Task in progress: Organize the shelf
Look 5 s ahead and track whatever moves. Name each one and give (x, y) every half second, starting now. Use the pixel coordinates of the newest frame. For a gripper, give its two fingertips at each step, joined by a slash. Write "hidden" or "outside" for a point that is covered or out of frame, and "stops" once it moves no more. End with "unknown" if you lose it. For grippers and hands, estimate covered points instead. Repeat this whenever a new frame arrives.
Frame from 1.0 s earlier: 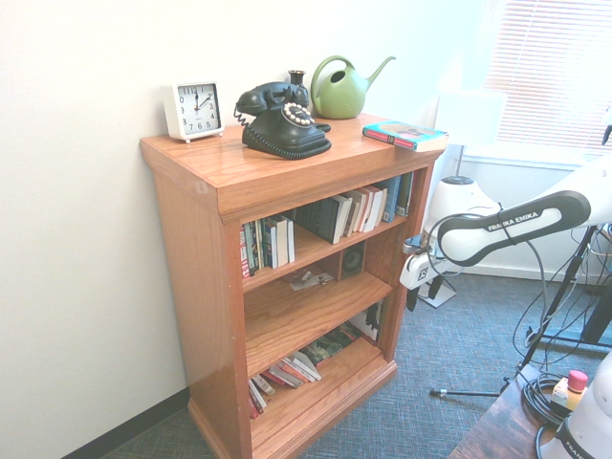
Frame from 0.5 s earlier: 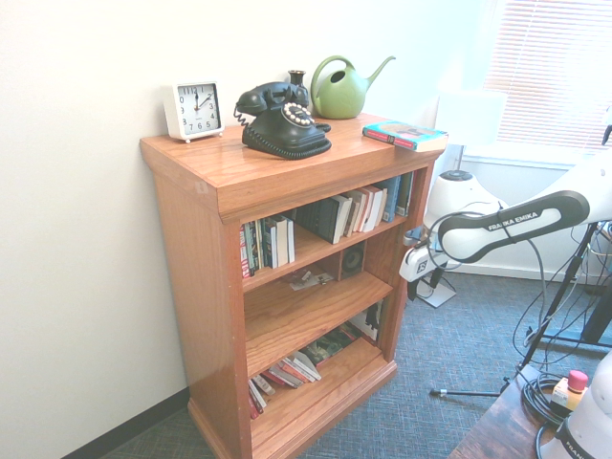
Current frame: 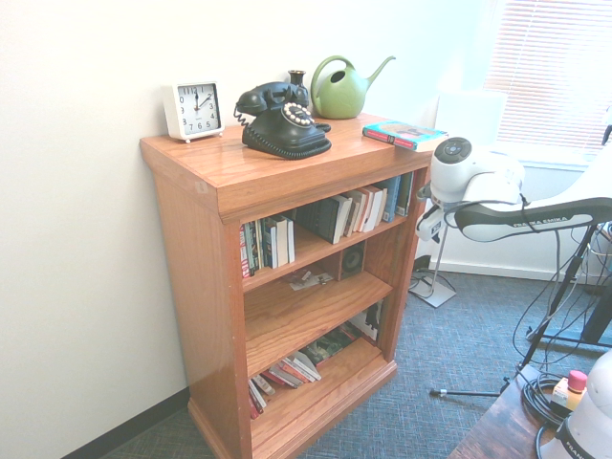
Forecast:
teal and red book: (404, 136) (404, 136) (404, 136) hidden hidden (404, 136) (404, 136) (404, 136) (406, 134) (414, 128) (420, 139)
robot gripper: (435, 239)/(459, 226) (445, 188)/(464, 169) (433, 160)/(440, 134) (423, 154)/(427, 128) (416, 151)/(419, 125) (411, 149)/(414, 124) (409, 148)/(412, 124) (408, 144)/(410, 130) (410, 142)/(412, 131) (416, 131)/(421, 122) (420, 138)/(428, 132)

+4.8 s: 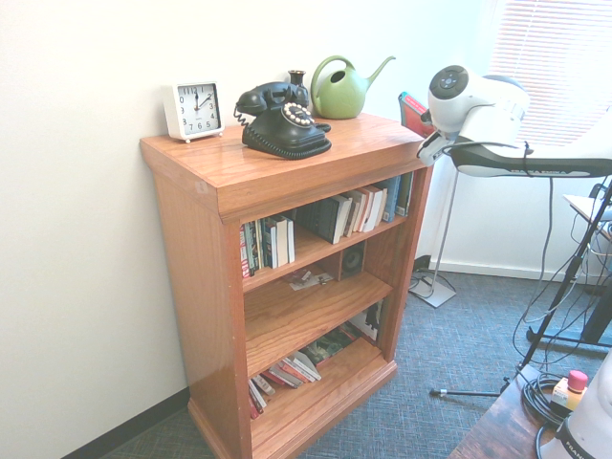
teal and red book: (425, 122) (412, 164) (399, 207) (378, 232) (350, 240) (331, 241) (324, 240) (317, 238) (312, 237) (310, 236) (307, 235)
robot gripper: (423, 120)/(430, 114) (417, 166)/(424, 160) (410, 213)/(417, 207) (393, 239)/(401, 234) (366, 243)/(373, 238) (345, 243)/(353, 239) (335, 242)/(343, 238) (325, 241)/(333, 237) (319, 239)/(327, 235) (316, 238)/(323, 234) (312, 236)/(320, 233)

